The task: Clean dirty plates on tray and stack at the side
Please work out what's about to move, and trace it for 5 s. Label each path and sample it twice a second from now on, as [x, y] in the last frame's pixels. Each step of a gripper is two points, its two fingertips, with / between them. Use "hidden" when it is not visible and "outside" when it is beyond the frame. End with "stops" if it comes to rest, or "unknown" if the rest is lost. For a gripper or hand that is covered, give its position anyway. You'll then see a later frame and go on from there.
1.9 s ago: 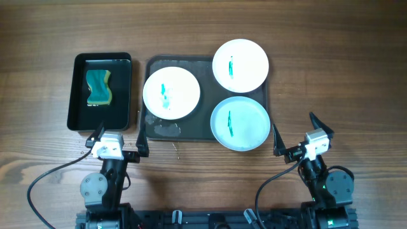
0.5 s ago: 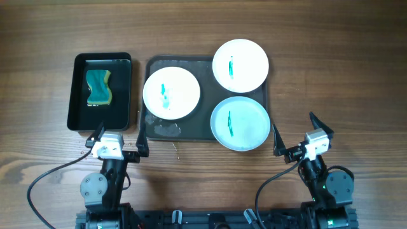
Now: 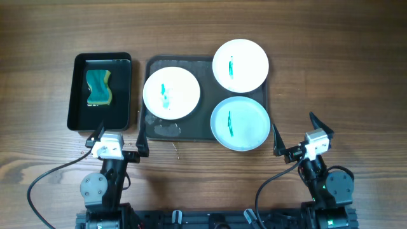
robot's left gripper: [107, 120]/[141, 122] [107, 120]/[142, 123] [102, 112]/[138, 114] [97, 94]/[132, 91] [107, 82]/[140, 79] [89, 90]/[124, 80] [81, 88]/[115, 77] [80, 84]/[114, 73] [79, 85]/[104, 76] [91, 82]/[102, 79] [94, 84]/[103, 82]
robot's right gripper: [275, 124]/[309, 113] [275, 124]/[308, 114] [267, 119]/[299, 103] [261, 100]/[289, 91] [254, 84]/[278, 85] [217, 71]/[238, 72] [199, 84]/[206, 85] [198, 91]/[201, 92] stops

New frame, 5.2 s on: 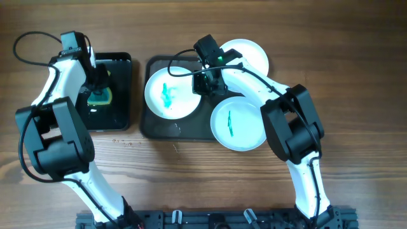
green and yellow sponge: [99, 87] [100, 88] [106, 87] [134, 73] [166, 90] [171, 92] [175, 94] [176, 94] [172, 90] [168, 87] [163, 94]
robot's left gripper: [95, 86]/[104, 84] [100, 87]/[101, 87] [101, 87]/[101, 87] [145, 72]/[145, 72] [166, 88]/[166, 88] [185, 93]/[185, 93] [164, 98]/[164, 98] [176, 92]/[176, 92] [163, 88]/[163, 88] [180, 82]/[180, 82] [164, 93]/[164, 93]

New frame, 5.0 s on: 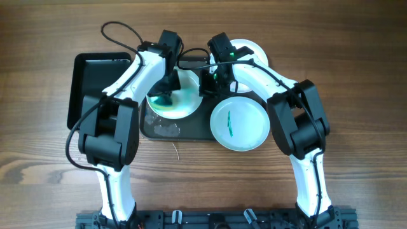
green and yellow sponge: [163, 94] [185, 90] [158, 93] [168, 96] [158, 88] [130, 76] [123, 78] stops
white plate: [175, 93] [175, 91] [174, 94] [174, 94] [174, 94] [181, 95] [184, 78] [194, 62] [193, 59] [217, 67] [273, 65]
robot's left gripper: [164, 93]/[164, 93] [188, 83]/[188, 83] [154, 90]/[154, 90] [187, 89]/[187, 89] [151, 85]/[151, 85] [127, 69]/[127, 69] [119, 71]/[120, 71] stops
robot's right gripper: [201, 94]/[201, 95] [201, 94]/[202, 94] [201, 95]/[201, 95] [202, 94]/[202, 94] [201, 95]/[201, 95] [208, 96]/[209, 96] [215, 72]/[215, 72] [216, 63]/[216, 63] [216, 57]/[216, 56] [217, 74]/[217, 74] [334, 71]/[334, 71]

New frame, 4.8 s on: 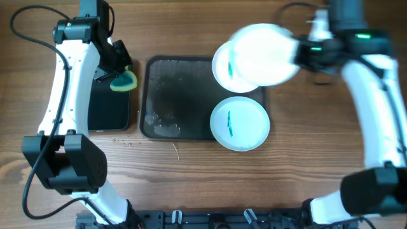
green and yellow sponge: [123, 78] [125, 78] [125, 78] [125, 78] [125, 78] [125, 78] [125, 78] [126, 76] [127, 74] [128, 73] [134, 71]
white plate: [264, 55] [288, 79] [302, 95] stops
light blue plate: [240, 123] [240, 123] [240, 123] [240, 123] [240, 123] [239, 124] [235, 130] [216, 118] [197, 106] [189, 102] [188, 102]
robot's left gripper: [120, 70]/[120, 70] [122, 70]/[122, 70] [122, 70]/[122, 70] [122, 70]/[122, 70] [122, 70]/[122, 70] [122, 70]/[122, 70] [122, 70]/[122, 70] [123, 70]/[123, 70] [123, 69]/[123, 69] [124, 68]/[124, 68] [132, 65]/[132, 65]
robot's right gripper: [297, 60]/[298, 60] [333, 97]/[333, 97] [326, 106]/[331, 109] [301, 112]/[307, 116] [267, 129]/[273, 130] [267, 133]/[268, 133] [261, 128]/[262, 128] [221, 102]/[221, 102] [213, 109]/[217, 111] [216, 94]/[225, 96] [213, 101]/[216, 102]

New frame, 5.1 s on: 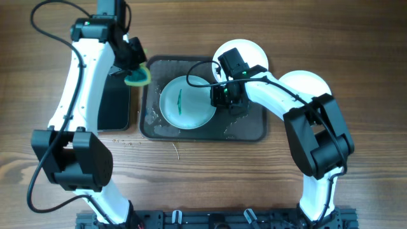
green and yellow sponge: [137, 70] [163, 81] [178, 102] [185, 103] [175, 100] [182, 95] [172, 100] [191, 102] [174, 100] [177, 98] [187, 96]
robot's left gripper: [136, 65]/[136, 65] [164, 79]/[164, 79] [179, 100]/[179, 100] [181, 102]/[181, 102] [169, 101]/[169, 101] [187, 89]/[187, 89] [163, 99]/[163, 99] [197, 102]/[197, 102] [163, 97]/[163, 97] [193, 103]/[193, 103] [191, 97]/[192, 97]

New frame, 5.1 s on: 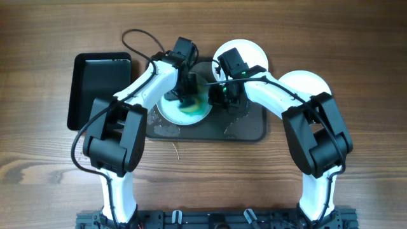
green and yellow sponge: [189, 95] [167, 102] [172, 92] [157, 85] [151, 83] stops
light blue plate: [184, 99] [182, 102] [184, 102] [195, 101] [204, 94] [206, 90] [208, 86] [250, 71] [307, 86] [308, 97] [301, 96]
robot's left gripper: [182, 94]/[182, 94] [164, 101]/[164, 101] [169, 89]/[170, 88] [150, 79]/[150, 79] stops
robot's right gripper: [211, 103]/[211, 103] [209, 105]/[209, 105] [210, 105]/[210, 105] [219, 102]/[219, 102] [243, 82]/[243, 82] [243, 69]/[244, 69] [237, 80]/[237, 80] [270, 75]/[270, 76] [346, 100]/[346, 100] [330, 106]/[333, 109] [319, 84]/[330, 92]

